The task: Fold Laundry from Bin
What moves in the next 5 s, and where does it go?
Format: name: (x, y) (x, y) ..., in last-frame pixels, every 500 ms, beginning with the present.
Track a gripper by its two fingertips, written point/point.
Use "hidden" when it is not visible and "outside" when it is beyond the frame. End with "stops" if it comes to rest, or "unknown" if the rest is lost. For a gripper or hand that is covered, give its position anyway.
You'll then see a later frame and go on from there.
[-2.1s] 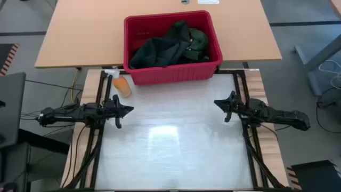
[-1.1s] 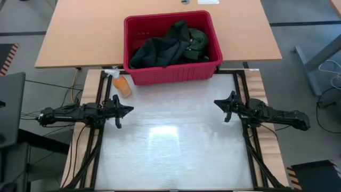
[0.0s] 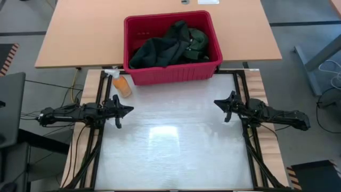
dark blue jeans: (162, 49) (162, 49) (162, 49) (162, 49) (162, 49) (162, 49) (162, 49) (162, 49) (162, 49) (170, 40) (182, 50)
left gripper: (134, 108)/(134, 109) (134, 108)/(134, 109) (134, 109)/(134, 111) (134, 111)/(134, 113) (134, 109)/(134, 110) (137, 109)/(137, 110) (139, 97)/(140, 102) (146, 92)/(149, 98) (144, 92)/(147, 98) (142, 93)/(145, 99) (143, 96)/(145, 102)
right gripper: (214, 101)/(214, 102) (214, 101)/(214, 102) (215, 99)/(215, 101) (216, 97)/(216, 98) (216, 88)/(216, 90) (192, 59)/(191, 62) (183, 31)/(181, 37) (176, 34)/(174, 40) (174, 35)/(173, 38) (185, 20)/(184, 22) (197, 32)/(196, 34)

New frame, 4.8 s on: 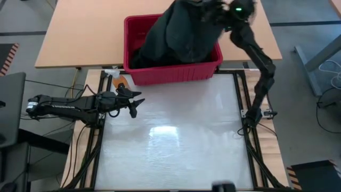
dark blue jeans: (179, 32) (188, 76) (183, 96) (183, 96) (180, 94) (177, 92) (176, 91) (175, 92) (172, 96) (169, 104) (167, 107)
left gripper: (142, 93)/(145, 99) (144, 100)/(145, 107) (145, 105)/(147, 113) (159, 134)/(160, 141) (170, 143)/(173, 149) (167, 136)/(170, 143) (169, 131)/(172, 136) (166, 130)/(168, 132) (154, 130)/(154, 132) (146, 144)/(145, 146) (145, 148)/(145, 149)
right gripper: (198, 9)/(197, 11) (195, 67)/(196, 69) (194, 125)/(195, 127) (191, 124)/(192, 126) (175, 111)/(176, 113) (171, 104)/(171, 106) (167, 103)/(167, 105) (168, 105)/(168, 107) (176, 108)/(176, 110) (183, 128)/(184, 130) (184, 138)/(185, 139)

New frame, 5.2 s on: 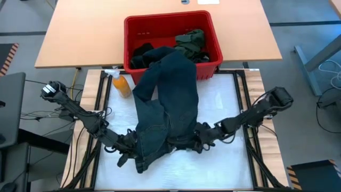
dark blue jeans: (167, 108) (168, 119) (167, 124) (167, 125) (167, 125) (169, 125) (171, 125) (165, 127) (159, 129) (159, 131) (157, 133)
left gripper: (145, 149)/(144, 151) (142, 156)/(141, 158) (141, 165)/(141, 167) (140, 166)/(140, 167) (140, 166)/(140, 167) (140, 166)/(139, 168) (138, 166)/(136, 168) (131, 166)/(128, 170) (124, 167)/(120, 172) (134, 141)/(132, 147) (139, 138)/(137, 144)
right gripper: (185, 141)/(185, 143) (189, 160)/(190, 161) (193, 144)/(196, 150) (197, 92)/(195, 98) (188, 79)/(187, 82) (197, 89)/(197, 91) (206, 103)/(207, 105) (197, 120)/(198, 122) (188, 137)/(189, 138) (187, 138)/(188, 139) (184, 130)/(187, 134)

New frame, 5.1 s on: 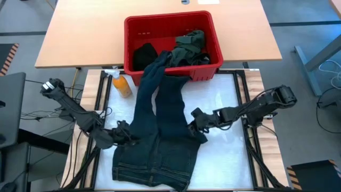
dark blue jeans: (157, 134) (157, 134) (149, 134) (150, 135) (159, 135) (160, 135) (161, 134) (161, 134) (162, 136) (165, 140) (164, 141)
left gripper: (140, 138)/(138, 144) (149, 160)/(145, 165) (134, 163)/(133, 164) (125, 159)/(124, 160) stops
right gripper: (184, 127)/(187, 133) (188, 124)/(192, 128) (173, 113)/(174, 114) (176, 126)/(177, 128) (181, 107)/(183, 114) (166, 92)/(166, 99) (156, 81)/(155, 86) (154, 80)/(153, 82) (161, 97)/(162, 99) (168, 126)/(169, 128) (156, 109)/(158, 115)

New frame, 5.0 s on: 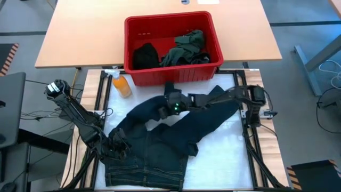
dark blue jeans: (164, 141) (164, 140) (165, 139) (162, 138) (156, 137) (156, 137) (158, 137) (161, 136) (168, 135) (168, 135) (174, 137)
left gripper: (127, 158)/(126, 159) (133, 162)/(132, 163) (139, 166)/(138, 167) (137, 163)/(136, 165) (129, 151)/(127, 155) (143, 152)/(139, 157) (153, 160)/(149, 163) (154, 166)/(153, 168) (152, 170)/(151, 171) (146, 164)/(145, 165) (143, 169)/(141, 171)
right gripper: (156, 109)/(158, 115) (168, 109)/(170, 113) (179, 108)/(181, 111) (193, 109)/(195, 112) (205, 110)/(207, 114) (195, 106)/(197, 112) (187, 107)/(188, 111) (186, 110)/(187, 111) (206, 102)/(206, 105) (189, 108)/(191, 112) (194, 115)/(196, 117)

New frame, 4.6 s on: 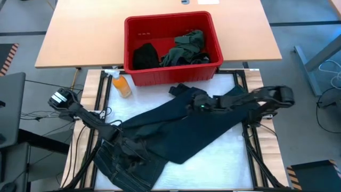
dark blue jeans: (168, 135) (175, 137) (175, 137) (175, 137) (173, 137) (174, 134) (178, 133) stops
left gripper: (145, 163)/(143, 164) (142, 171)/(141, 172) (141, 173)/(140, 174) stops
right gripper: (185, 109)/(187, 113) (197, 116)/(198, 118) (208, 93)/(209, 100) (196, 87)/(197, 93) (188, 94)/(188, 97) (204, 92)/(204, 95) (229, 87)/(229, 89) (224, 88)/(223, 92) (220, 84)/(219, 89) (217, 82)/(217, 88) (216, 83)/(216, 88)

